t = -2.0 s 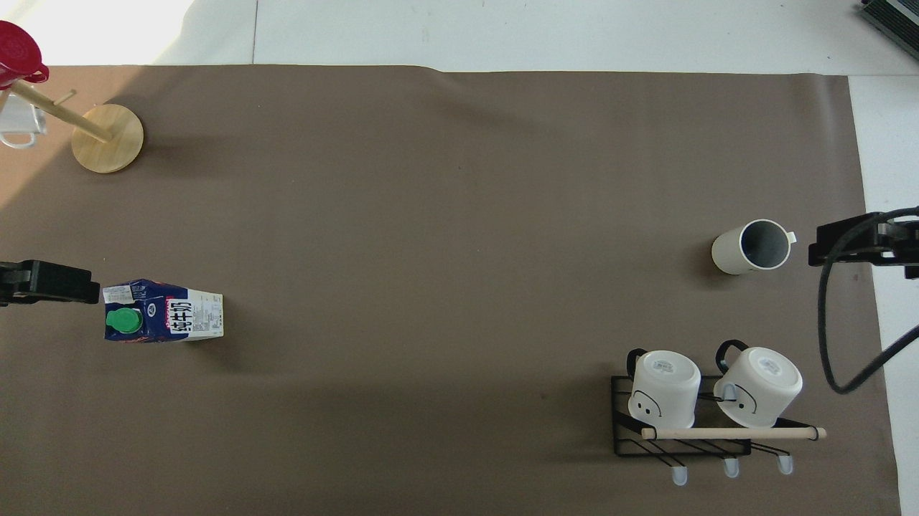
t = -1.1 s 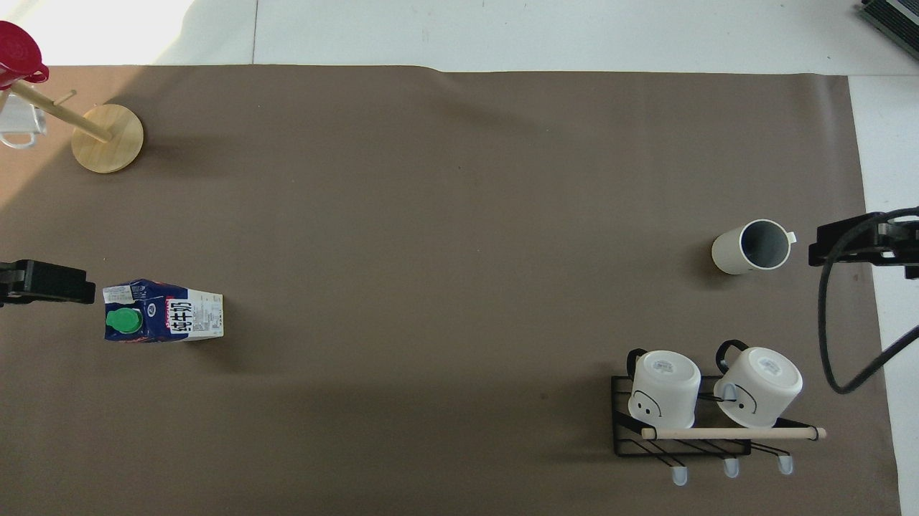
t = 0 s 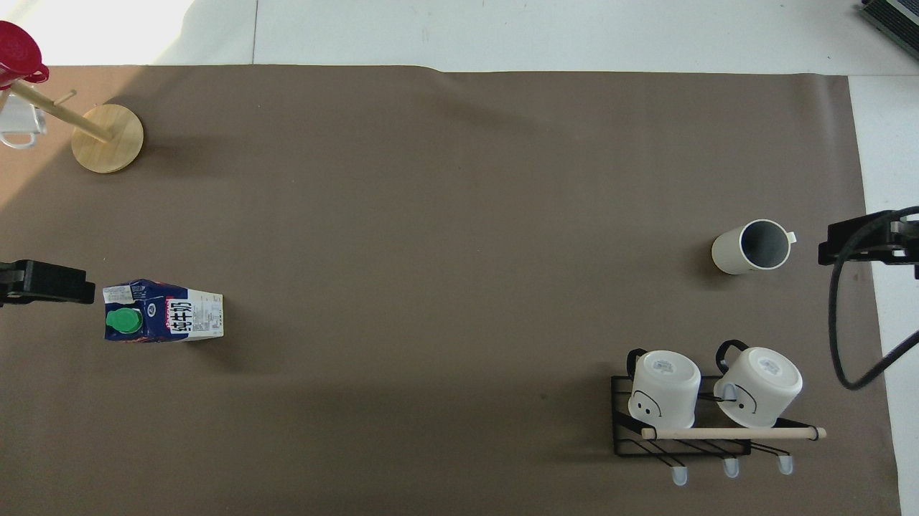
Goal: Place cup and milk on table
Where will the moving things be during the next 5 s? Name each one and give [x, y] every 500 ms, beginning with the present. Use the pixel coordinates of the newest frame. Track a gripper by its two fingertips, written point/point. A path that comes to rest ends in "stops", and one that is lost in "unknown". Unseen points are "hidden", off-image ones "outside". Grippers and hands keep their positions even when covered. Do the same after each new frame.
robot's right gripper: [918, 267]/[827, 254] [918, 267]/[828, 254] outside/[828, 247] [908, 235]/[820, 222] [874, 212]/[795, 200] [814, 223]/[748, 214] [785, 238]/[725, 230] [788, 240]/[732, 234] [771, 241]/[718, 237] [757, 240]/[713, 237] [747, 245]/[719, 243]

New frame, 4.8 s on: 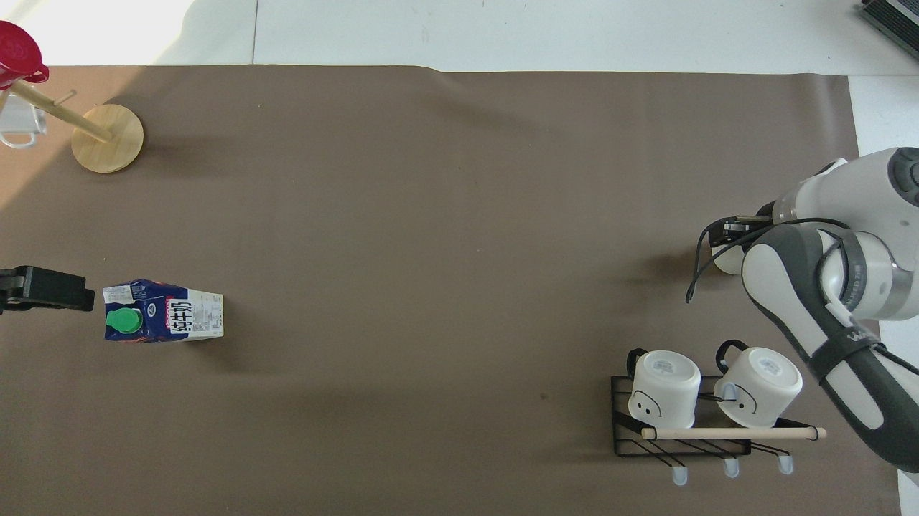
white cup with dark interior: [752, 247] [756, 243] [742, 234] [667, 236] hidden hidden hidden hidden hidden hidden hidden
blue and white milk carton: [164, 311] [164, 311] [164, 311] [164, 311] [164, 311] [164, 311] [164, 311] [162, 311] [161, 311] [158, 307] [166, 293]
robot's left gripper: [83, 300]/outside [79, 306]/outside [92, 331]/[12, 334] [138, 321]/[69, 323] [150, 314]/[85, 316] [157, 314]/[94, 315] [154, 312]/[100, 312] [150, 312]/[110, 310] [149, 311]/[113, 310] [145, 310]/[113, 308] [133, 290]/[102, 290]
robot's right gripper: [753, 243]/[715, 240] [735, 245]/[733, 245] [735, 231]/[733, 231] [652, 225]/[650, 225] [552, 249]/[549, 249] [508, 273]/[506, 272] [494, 282]/[491, 282] [487, 287]/[485, 286] [459, 294]/[457, 294] [463, 296]/[444, 292] [480, 282]/[424, 269]

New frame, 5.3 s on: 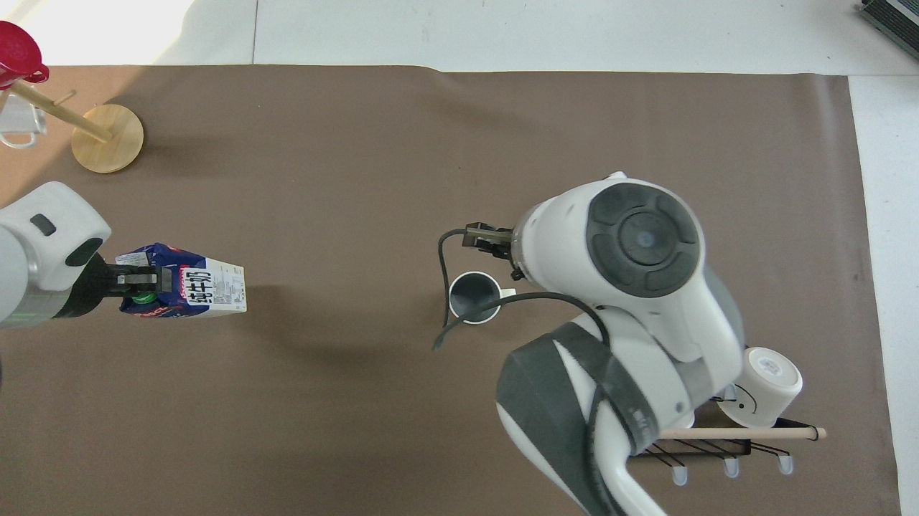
blue and white milk carton: [181, 282] [283, 291] [367, 302] [378, 291] stops
robot's left gripper: [164, 281]/[133, 283] [277, 289]/[245, 293] [367, 297]/[337, 300] [385, 288]/[358, 291] [393, 287]/[351, 292] [390, 264]/[325, 273] [282, 237]/[205, 244] [176, 252]/[94, 256] [150, 269]/[68, 272] [145, 272]/[63, 276] [134, 272]/[51, 276]
robot's right gripper: [548, 258]/[485, 243] [762, 247]/[686, 235] [855, 264]/[768, 250] [871, 252]/[785, 236] [874, 254]/[787, 241] stops

